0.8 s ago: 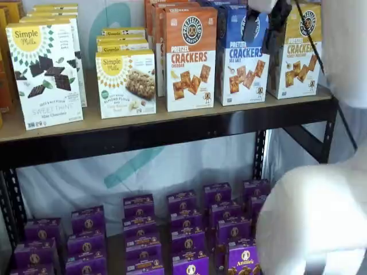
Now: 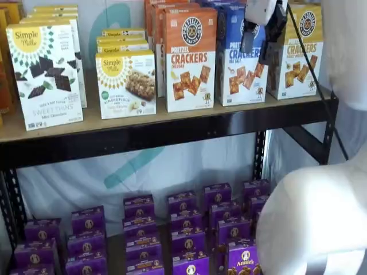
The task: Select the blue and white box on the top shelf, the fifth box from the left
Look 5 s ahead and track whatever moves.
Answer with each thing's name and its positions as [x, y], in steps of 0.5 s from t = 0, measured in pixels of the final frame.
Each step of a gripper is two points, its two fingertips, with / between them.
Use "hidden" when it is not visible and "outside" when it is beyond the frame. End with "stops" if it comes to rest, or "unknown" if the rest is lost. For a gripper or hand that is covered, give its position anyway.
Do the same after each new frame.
robot gripper: [245, 52]/[264, 64] [239, 25]/[253, 44] [239, 8]/[251, 27] [239, 2]/[247, 18] [239, 0]/[245, 14] [239, 1]/[245, 15] [240, 2]/[245, 17] [242, 3]/[246, 18] [243, 6]/[248, 21] [243, 11]/[248, 28] [244, 17]/[249, 33]

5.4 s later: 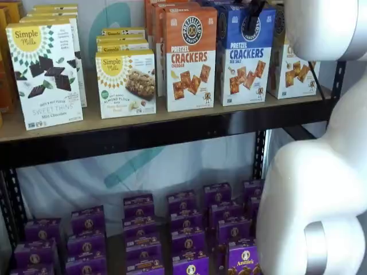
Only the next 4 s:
blue and white pretzel crackers box: [245, 55] [245, 55] [246, 55] [247, 56] [251, 56] [254, 57] [262, 67] [268, 82] [270, 92]
robot gripper: [244, 22]/[249, 34] [244, 22]/[249, 34] [244, 22]/[249, 34] [245, 22]/[250, 33] [249, 22]/[255, 33] [253, 22]/[259, 33] [261, 30]/[268, 43] [266, 45]/[274, 58] [267, 54]/[275, 68]

